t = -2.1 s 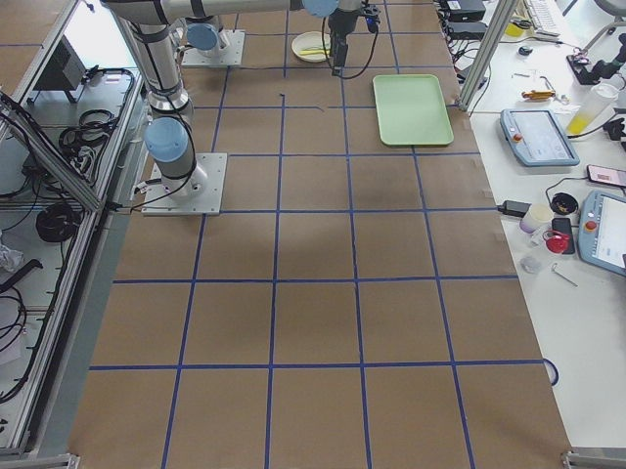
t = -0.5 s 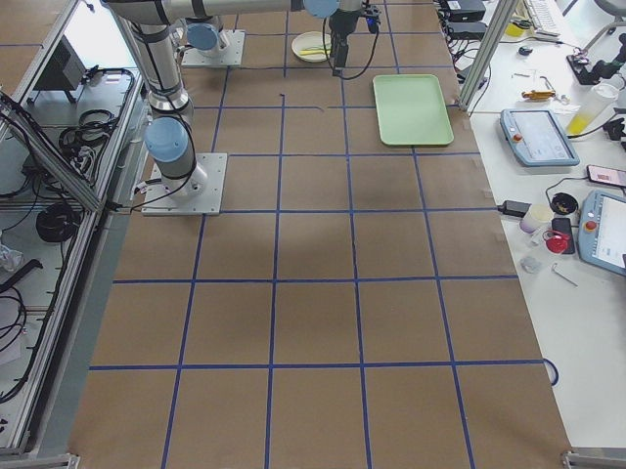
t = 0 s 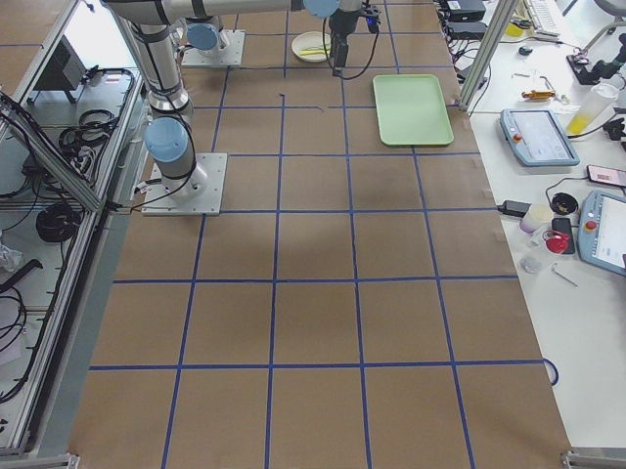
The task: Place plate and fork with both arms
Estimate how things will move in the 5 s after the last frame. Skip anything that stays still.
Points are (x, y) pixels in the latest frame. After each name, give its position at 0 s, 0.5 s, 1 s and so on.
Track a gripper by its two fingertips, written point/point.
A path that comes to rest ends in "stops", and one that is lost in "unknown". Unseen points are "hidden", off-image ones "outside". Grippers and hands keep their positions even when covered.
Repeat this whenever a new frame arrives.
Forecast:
white round plate: (312, 47) (312, 47) (312, 47) (312, 47) (312, 47) (312, 47) (312, 47) (313, 47) (316, 47) (320, 47) (330, 47)
yellow plastic fork: (314, 52) (314, 52) (314, 52) (314, 52) (314, 52) (314, 52) (314, 52) (315, 52) (319, 52) (323, 53) (333, 52)
pale green spoon: (314, 48) (314, 48) (314, 48) (314, 48) (314, 48) (314, 48) (314, 48) (315, 48) (318, 48) (322, 48) (332, 47)
robot's left gripper: outside outside outside outside outside/(329, 5) (324, 11)/(327, 21) (324, 24)/(325, 32) (322, 29)/(321, 37) (321, 32)/(320, 37) (323, 32)/(323, 33) (327, 24)/(327, 24)

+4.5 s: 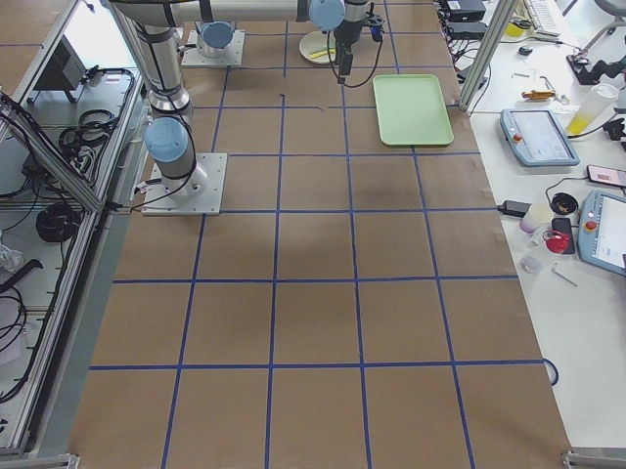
white round plate: (320, 47) (330, 47) (341, 46) (353, 49) (370, 59) (386, 70) (400, 79) (408, 88) (407, 96) (407, 101) (406, 102)
yellow plastic fork: (323, 53) (333, 52) (343, 51) (356, 54) (374, 65) (390, 76) (403, 85) (411, 94) (410, 102) (410, 106) (411, 107)
pale green spoon: (322, 48) (333, 47) (343, 46) (356, 49) (374, 59) (390, 69) (402, 78) (410, 87) (410, 95) (409, 99) (407, 101)
robot's left gripper: (323, 32)/(323, 33) (327, 24)/(327, 24) (337, 26)/(337, 26) (353, 33)/(353, 34) (371, 43)/(370, 43) (387, 53)/(387, 54) (397, 61)/(397, 61) (404, 72)/(404, 73) (403, 79)/(403, 79) (401, 80)/(402, 83) (398, 54)/(400, 64)

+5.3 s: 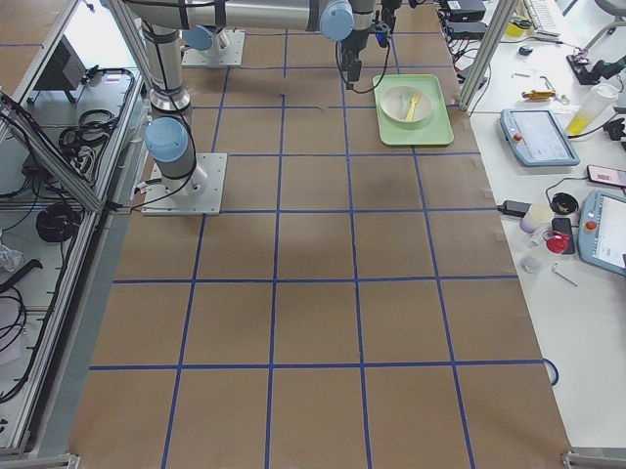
robot's left gripper: (382, 32)/(385, 43) (355, 7)/(359, 19) outside/(345, 11) outside/(340, 9) outside/(336, 12) (332, 1)/(335, 13) stops
robot's right gripper: (344, 72)/(349, 89) (357, 81)/(365, 98) (364, 83)/(376, 99) (375, 81)/(388, 97) (391, 89)/(400, 98) (408, 91)/(420, 100) (414, 97)/(425, 105) (412, 101)/(423, 110) (411, 105)/(421, 113) (412, 107)/(421, 114) (414, 110)/(415, 110)

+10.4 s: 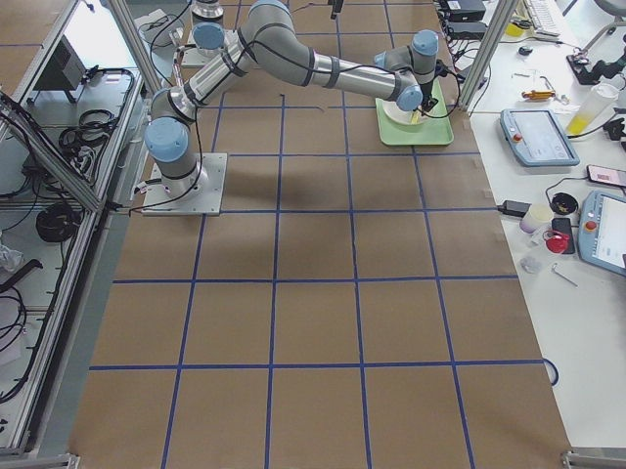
yellow plastic fork: (417, 111) (416, 113) (415, 114) (415, 114) (415, 116) (416, 118) (417, 120) (409, 131) (411, 135) stops
robot's left gripper: (328, 5)/(331, 19) (328, 6)/(331, 19) (329, 6)/(332, 19) (329, 5)/(332, 19) (329, 3)/(331, 17) (328, 3)/(331, 17) (328, 3)/(331, 17) (327, 5)/(330, 18) (326, 5)/(329, 19) (326, 5)/(329, 19) outside/(333, 5)
robot's right gripper: (414, 110)/(422, 115) (412, 110)/(421, 116) (408, 112)/(418, 118) (409, 115)/(413, 118) (402, 112)/(406, 115) (406, 104)/(409, 107) (414, 121)/(416, 125) (403, 132)/(404, 136) (406, 132)/(406, 137) (406, 123)/(407, 137) (384, 103)/(389, 122)

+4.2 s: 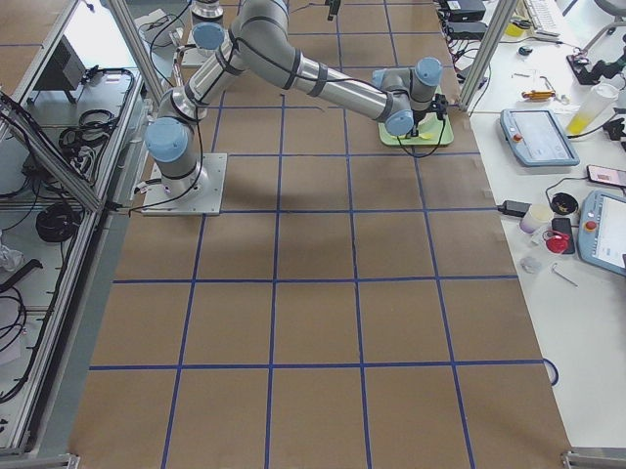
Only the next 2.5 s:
robot's left gripper: (326, 6)/(328, 20) outside/(331, 14) outside outside outside outside
robot's right gripper: (408, 130)/(409, 138) (396, 113)/(399, 132) (370, 90)/(375, 109) (353, 74)/(357, 93) (341, 63)/(345, 82) (340, 60)/(343, 79)

